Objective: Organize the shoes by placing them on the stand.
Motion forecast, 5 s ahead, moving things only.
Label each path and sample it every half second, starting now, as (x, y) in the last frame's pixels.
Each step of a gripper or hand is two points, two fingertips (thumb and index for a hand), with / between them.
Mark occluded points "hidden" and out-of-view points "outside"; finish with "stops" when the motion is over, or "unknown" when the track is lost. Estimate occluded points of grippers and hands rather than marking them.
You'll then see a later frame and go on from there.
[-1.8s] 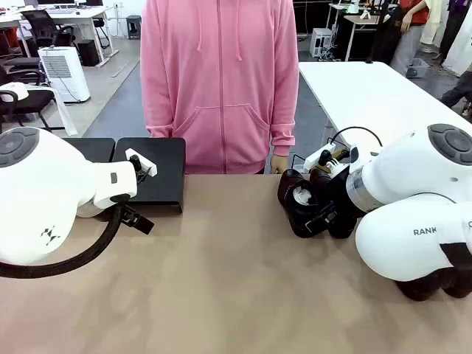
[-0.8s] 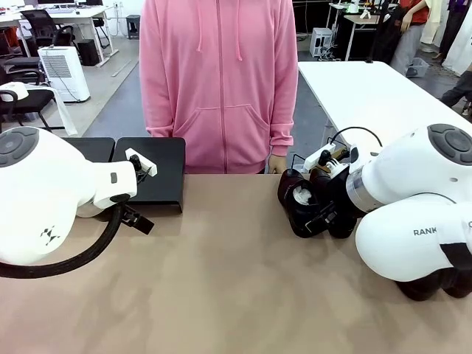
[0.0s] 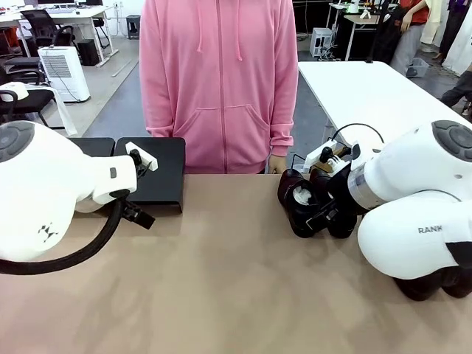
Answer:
black leather shoe: (299, 203) (299, 203) (299, 203) (299, 203) (291, 198) (264, 156) (242, 120) (238, 111) (236, 104) (238, 102) (240, 101)
brown wooden shoe brush: hidden hidden hidden hidden hidden hidden hidden (203, 110) (226, 89) (225, 91) (224, 93)
hand on the left: outside outside outside outside outside outside outside (209, 101)/(202, 112) (235, 76)/(227, 89) (233, 77)/(224, 91) (230, 79)/(222, 93)
hand on the right: (270, 174)/(278, 177) (270, 174)/(278, 177) (271, 172)/(282, 174) (286, 181)/(317, 189) (274, 184)/(308, 192) (255, 138)/(278, 155) (241, 98)/(253, 128) (244, 90)/(245, 124) (247, 83)/(241, 118) (250, 81)/(243, 117) (254, 80)/(246, 116)
robot's left gripper: (150, 225)/(123, 207) (136, 183)/(105, 168) (66, 141)/(31, 133) (33, 127)/outside stops
robot's right gripper: (334, 205)/(310, 224) (358, 176)/(332, 194) (422, 160)/(398, 170) (450, 148)/(426, 157) (450, 149)/(427, 157) (450, 149)/(427, 157) (441, 172)/(414, 182) (451, 206)/(417, 219) (446, 222)/(423, 230) (444, 224)/(422, 230) (447, 227)/(423, 232)

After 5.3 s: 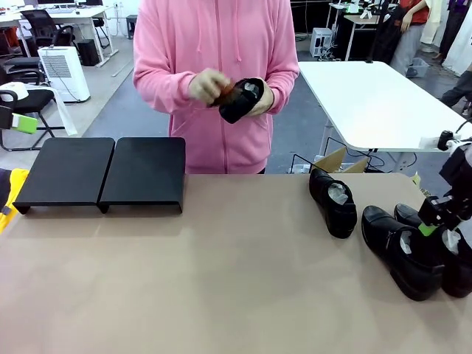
black leather shoe: (242, 100) (245, 95) (247, 91) (247, 92) (245, 95) (242, 98) (245, 106) (244, 116) (242, 123) (241, 126) (240, 127)
black leather shoe: (402, 252) (402, 252) (402, 252) (402, 252) (402, 252) (401, 253) (415, 222) (419, 203) (417, 203) (374, 225) (302, 259)
brown wooden shoe brush: (223, 94) (227, 86) (232, 79) (227, 80) (222, 85) (220, 89) (223, 91) (229, 103) (234, 115) stops
hand on the left: (229, 80)/(221, 94) (236, 72)/(227, 85) (243, 64)/(234, 76) (236, 66)/(229, 80) (229, 72)/(223, 87) (225, 80)/(220, 94) (229, 84)/(222, 97) (237, 95)/(231, 104) (244, 105)/(237, 113) stops
hand on the right: (256, 79)/(247, 115) (260, 78)/(247, 112) (263, 77)/(246, 108) (264, 82)/(246, 110) (261, 85)/(249, 113) (256, 86)/(254, 115) (256, 90)/(260, 116) (252, 94)/(258, 118) (250, 98)/(256, 123) stops
robot's right gripper: (448, 228)/(424, 231) (439, 238)/(415, 241) (438, 250)/(414, 252) (435, 260)/(412, 262) (430, 262)/(415, 263) (425, 264)/(423, 264) (438, 236)/(435, 236) (452, 212)/(450, 211) (450, 218)/(448, 217) (397, 221)/(395, 221) (296, 271)/(293, 270)

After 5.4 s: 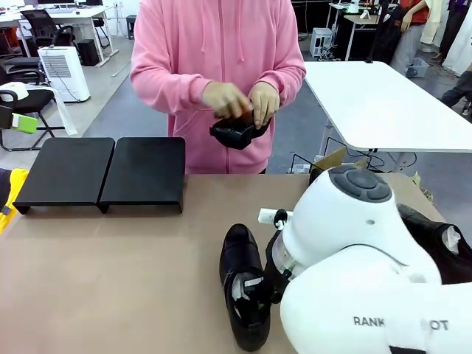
black leather shoe: (240, 128) (242, 122) (243, 115) (245, 96) (259, 95) (271, 94) (272, 97) (268, 98) (266, 98) (275, 100) (272, 100)
brown wooden shoe brush: (236, 117) (227, 124) (220, 115) (223, 99) (237, 86) (247, 81) (247, 80) (247, 80) (250, 80) (241, 79) (242, 77)
hand on the left: (249, 105)/(241, 115) (233, 113)/(230, 127) (226, 107)/(223, 122) (224, 87)/(219, 103) (241, 75)/(235, 92) (254, 70)/(247, 84) (257, 67)/(250, 80) (260, 66)/(251, 79) (261, 66)/(252, 79) (257, 67)/(249, 77) (257, 64)/(249, 75)
hand on the right: (251, 100)/(257, 126) (250, 98)/(257, 123) (249, 93)/(257, 120) (253, 78)/(255, 114) (270, 81)/(261, 111) (273, 81)/(251, 113) (273, 83)/(253, 115) (271, 83)/(251, 116) (269, 83)/(249, 116) (273, 88)/(260, 122) (273, 87)/(260, 123)
robot's left gripper: (33, 127)/outside (33, 127)/outside (33, 127)/outside (33, 127)/outside (33, 127)/outside (138, 138)/(100, 133) (204, 198)/(162, 195) (210, 204)/(166, 201) (271, 231)/(222, 238) (295, 263)/(247, 273) (305, 286)/(259, 297)
robot's right gripper: (264, 305)/(262, 305) (267, 304)/(256, 303) (284, 286)/(253, 280) (291, 289)/(250, 280) (292, 288)/(250, 280) (360, 235)/(316, 219) (428, 231)/(383, 205) (427, 233)/(382, 206) (455, 237)/(411, 208) (451, 236)/(407, 207) (451, 236)/(407, 207)

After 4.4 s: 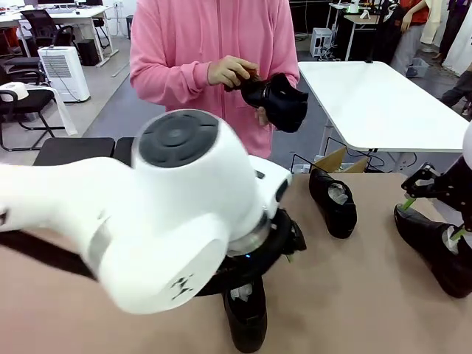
black leather shoe: (276, 100) (274, 100) (267, 98) (266, 102) (270, 104) (276, 105) (281, 104) (274, 104) (280, 105) (286, 104) (279, 97)
black leather shoe: (243, 292) (243, 292) (243, 292) (243, 292) (245, 292) (249, 274) (207, 232) (109, 178) (63, 148) (88, 156) (91, 160)
brown wooden shoe brush: (241, 80) (241, 77) (243, 76) (248, 84) (249, 89) (245, 93) (240, 97) (245, 92) (242, 98) (237, 103) (240, 91)
hand on the left: (257, 67)/(249, 77) (257, 64)/(249, 75) (259, 63)/(249, 76) (263, 70)/(253, 80) (264, 78)/(255, 86) (260, 84)/(251, 92) (255, 87)/(246, 96) (259, 80)/(250, 91) (255, 85)/(246, 96) (249, 93)/(240, 105) (251, 83)/(244, 96)
hand on the right: (274, 88)/(260, 122) (273, 88)/(260, 123) (275, 81)/(257, 122) (280, 80)/(267, 125) (279, 83)/(273, 127) (278, 86)/(280, 125) (277, 88)/(283, 125) (275, 85)/(274, 128) (280, 85)/(276, 129) (282, 86)/(277, 128) (280, 81)/(262, 115)
robot's left gripper: (290, 256)/(242, 265) (305, 282)/(259, 293) (295, 296)/(251, 306) (292, 300)/(261, 305) (276, 306)/(267, 307) (280, 302)/(278, 302) (230, 257)/(228, 257) (103, 211)/(101, 211) (67, 170)/(65, 170) (94, 178)/(93, 177) (95, 182)/(93, 182)

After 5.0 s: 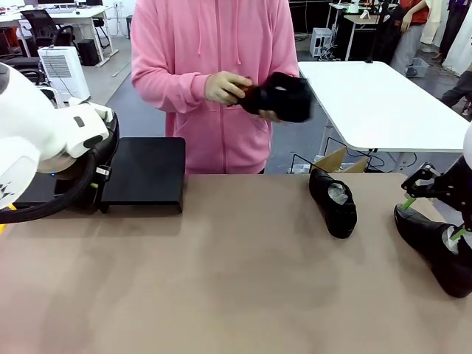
black leather shoe: (279, 97) (279, 89) (284, 87) (290, 86) (286, 93) (282, 99) (279, 105) (273, 105) (267, 105) (267, 121) (283, 173)
black leather shoe: (91, 160) (103, 156) (107, 156) (109, 158) (111, 160) (112, 162) stops
brown wooden shoe brush: (240, 91) (250, 88) (249, 88) (246, 88) (246, 91) (246, 93) (246, 96) (224, 109) (201, 121) (201, 123) (212, 121)
hand on the left: (251, 83)/(244, 96) (258, 81)/(253, 97) (254, 79)/(254, 95) (247, 77)/(251, 93) (251, 80)/(251, 93) (254, 82)/(250, 92) (258, 84)/(249, 92) (232, 97)/(226, 106) (207, 111)/(204, 119) (207, 113)/(204, 121) (216, 112)/(213, 121)
hand on the right: (280, 81)/(262, 115) (275, 81)/(257, 119) (277, 81)/(262, 116) (280, 81)/(270, 112) (280, 84)/(275, 116) (279, 86)/(279, 120) (278, 88)/(284, 124) (274, 85)/(269, 120) (269, 81)/(254, 115) (260, 99)/(272, 117) (273, 153)/(301, 169)
robot's left gripper: (95, 182)/(93, 182) (108, 173)/(106, 173) (112, 172)/(111, 172) (117, 170)/(116, 169) (122, 171)/(118, 170) (131, 166)/(112, 163) (132, 167)/(113, 165) (133, 167)/(114, 164) (170, 161)/(150, 160) (180, 185)/(158, 190) (163, 184)/(141, 189)

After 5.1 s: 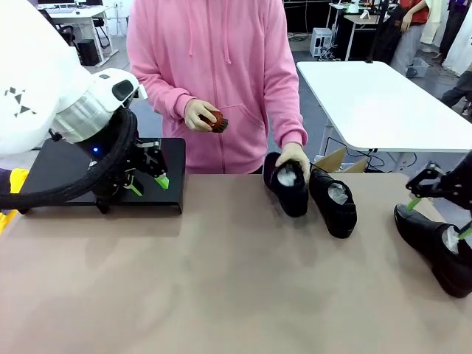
black leather shoe: (287, 184) (290, 192) (293, 199) (295, 205) stops
black leather shoe: (334, 203) (334, 203) (334, 203) (334, 203) (334, 203) (334, 203) (334, 203) (334, 200) (317, 171) (273, 108) (262, 105)
hand on the right: (277, 165)/(307, 181) (281, 168)/(308, 182) (284, 170)/(309, 182) (283, 172)/(303, 180) (265, 169)/(270, 172) (272, 168)/(278, 170) (314, 163)/(329, 169) (317, 181)/(354, 194) (303, 154)/(328, 170) (261, 92)/(265, 125) (251, 89)/(254, 124)
robot's right gripper: (460, 235)/(412, 207) outside/(459, 228) outside/(458, 251) outside/(457, 251) outside/(457, 251) outside/(457, 248) outside/(460, 244) (465, 227)/(446, 244) outside/(469, 235) outside outside/(465, 233)

